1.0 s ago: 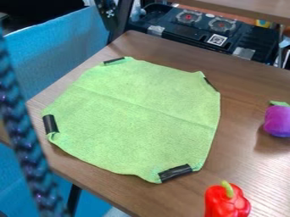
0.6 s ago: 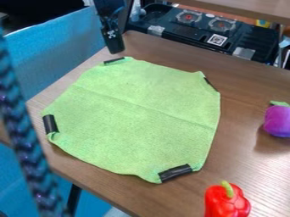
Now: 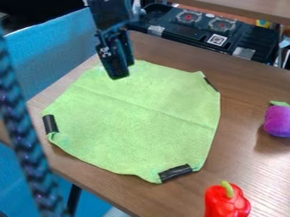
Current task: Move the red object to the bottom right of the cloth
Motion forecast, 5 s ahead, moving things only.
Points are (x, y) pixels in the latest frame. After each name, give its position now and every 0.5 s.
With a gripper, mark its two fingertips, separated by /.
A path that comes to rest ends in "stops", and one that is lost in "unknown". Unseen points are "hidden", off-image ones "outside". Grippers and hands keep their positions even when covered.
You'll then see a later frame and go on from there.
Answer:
red toy bell pepper: (227, 205) (227, 205) (227, 205) (227, 205) (227, 205) (227, 205) (227, 205) (229, 206) (234, 201) (232, 176) (216, 140)
black robot gripper: (120, 77)/(128, 64) (129, 119)/(142, 103) (148, 146)/(161, 129) (164, 169)/(176, 147) (188, 183)/(197, 158) (215, 193)/(219, 167) (226, 196)/(228, 172) (228, 197)/(230, 178) (231, 186)/(233, 178) (229, 159)/(231, 152) (214, 125)/(215, 119)

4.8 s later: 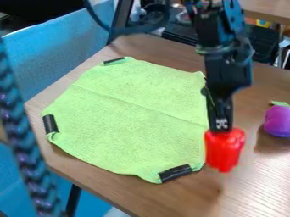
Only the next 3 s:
red toy bell pepper: (224, 147) (204, 129) (184, 119) (163, 122) (148, 125) (143, 129) (142, 130)
black robot gripper: (222, 131)/(222, 125) (203, 116)/(204, 111) (182, 109)/(184, 103) (159, 112)/(162, 107) (143, 116)/(146, 111) (139, 120)/(142, 114) (138, 117)/(142, 108)

